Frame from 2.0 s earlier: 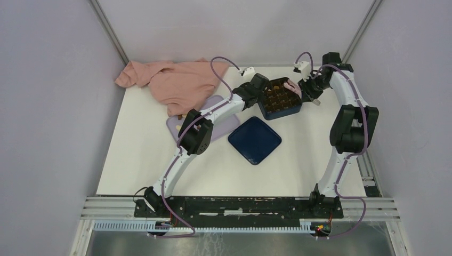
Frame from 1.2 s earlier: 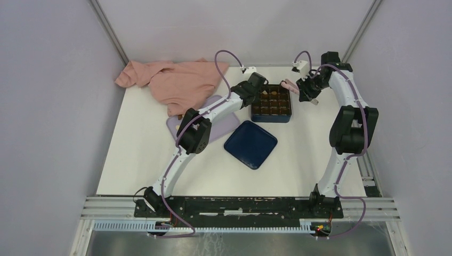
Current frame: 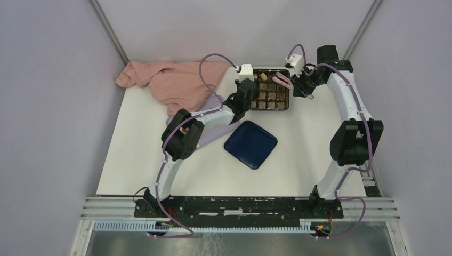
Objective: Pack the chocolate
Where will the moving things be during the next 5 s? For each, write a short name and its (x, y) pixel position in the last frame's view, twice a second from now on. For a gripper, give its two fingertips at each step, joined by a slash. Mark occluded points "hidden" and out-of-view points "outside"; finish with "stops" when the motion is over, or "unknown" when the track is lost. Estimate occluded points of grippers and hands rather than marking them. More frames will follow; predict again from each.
blue compartment chocolate box: (270, 90) (274, 92) (275, 89) (271, 103) stops
pink-tipped tongs: (293, 87) (294, 91) (292, 94) (290, 98) (286, 102) (285, 102) (284, 101) (269, 99) (230, 121) stops
robot's left gripper: (250, 83)/(250, 83) (254, 83)/(254, 83) (257, 80)/(257, 80) (253, 96)/(254, 96) (249, 96)/(257, 95) (240, 84)/(250, 82) (225, 78)/(236, 77) (171, 97)/(190, 95) (154, 115)/(175, 112) stops
robot's right gripper: (294, 94)/(296, 90) (295, 98)/(297, 94) (294, 101)/(297, 97) (294, 104)/(296, 100) (288, 109)/(291, 106) (288, 109)/(290, 106) (287, 108)/(290, 104) (269, 103)/(271, 98) (236, 126)/(236, 120) (237, 125)/(237, 119) (233, 128)/(233, 123)

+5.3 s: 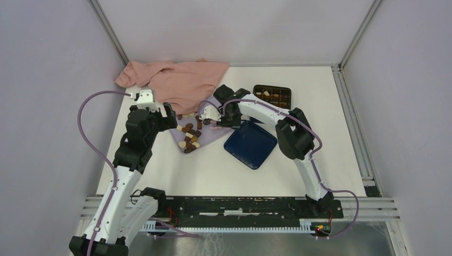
pink-tipped tongs: (227, 125) (224, 124) (222, 124) (220, 124) (220, 124) (224, 116) (272, 106) (288, 106) (290, 107) (290, 107) (288, 103)
dark oval chocolate: (206, 122) (206, 122) (206, 122) (206, 122) (206, 122) (206, 113) (255, 98) (272, 97) (275, 99) stops
robot's right gripper: (234, 128)/(234, 122) (232, 126)/(232, 120) (230, 126)/(231, 119) (228, 127)/(228, 121) (227, 127)/(227, 122) (229, 122)/(229, 117) (279, 108)/(281, 103) (292, 112)/(295, 108) stops

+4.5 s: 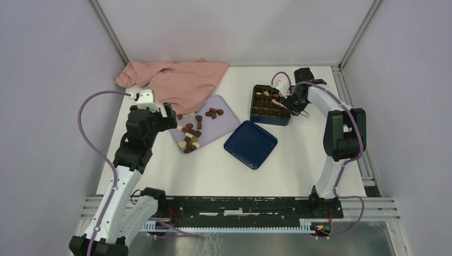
pink-tipped tongs: (290, 107) (287, 103) (241, 120) (221, 133) (214, 134) (211, 134) (209, 133) (208, 133) (212, 131) (232, 115) (276, 104)
brown chocolate piece: (198, 134) (198, 134) (198, 134) (198, 134) (198, 134) (197, 134) (196, 133) (195, 133) (197, 131) (215, 111) (260, 95)
robot's left gripper: (153, 114)/(174, 112) (153, 114)/(174, 112) (149, 114)/(170, 112) (141, 116)/(163, 111) stops
robot's right gripper: (294, 114)/(298, 108) (292, 111)/(295, 107) (244, 123)/(245, 117) (224, 139)/(224, 133) (225, 136)/(225, 130) (224, 138)/(224, 131) (223, 137)/(222, 130) (222, 136)/(221, 130) (222, 136)/(222, 131) (231, 121)/(232, 116) (286, 104)/(289, 99)

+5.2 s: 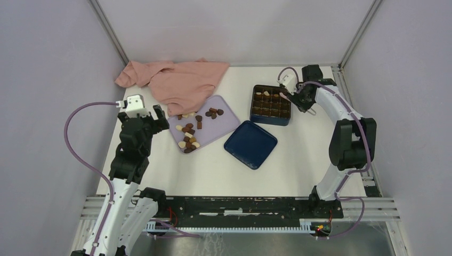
pink-tipped tongs: (297, 104) (299, 107) (300, 108) (300, 109) (292, 108) (241, 124) (227, 123) (229, 119) stops
robot's right gripper: (300, 109)/(303, 105) (302, 113)/(305, 109) (303, 114)/(307, 111) (303, 116)/(307, 111) (298, 112)/(302, 108) (239, 128)/(240, 122) (232, 126)/(232, 120) (240, 122)/(240, 116) (238, 122)/(238, 116) stops

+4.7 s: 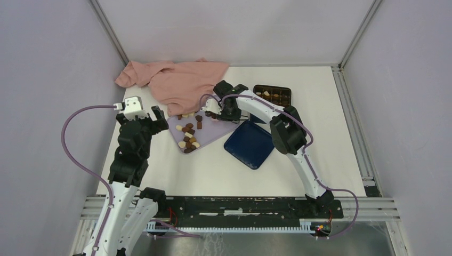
pink-tipped tongs: (229, 118) (229, 119) (228, 124) (227, 125) (226, 122) (231, 115) (261, 111) (276, 110) (275, 110) (274, 109) (258, 110)
small dark chocolate: (213, 116) (213, 117) (213, 122) (211, 124) (208, 121) (212, 113) (244, 105) (259, 102) (258, 103) (258, 105) hidden
robot's right gripper: (235, 123)/(236, 116) (235, 123)/(236, 119) (235, 128)/(235, 122) (234, 128)/(234, 124) (233, 126)/(233, 121) (237, 122)/(237, 118) (271, 112)/(272, 108) (280, 115)/(282, 111) (280, 115)/(281, 112) (279, 116)/(282, 111) (262, 115)/(264, 109)

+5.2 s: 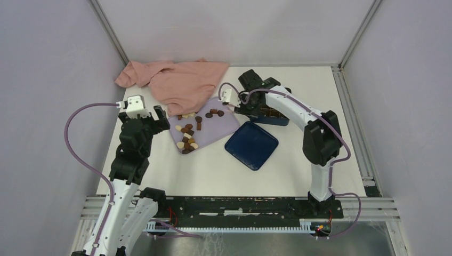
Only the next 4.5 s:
pink-tipped tongs: (245, 111) (236, 109) (233, 107) (232, 104) (229, 110) (227, 112) (227, 112) (227, 112) (226, 112) (225, 107)
robot's right gripper: (250, 117)/(250, 111) (246, 115)/(246, 110) (245, 114)/(246, 109) (244, 109)/(245, 104) (239, 114)/(240, 109) (238, 116)/(239, 110) (238, 116)/(238, 111) (237, 116)/(237, 112) (235, 116)/(236, 112) (231, 111)/(232, 107)

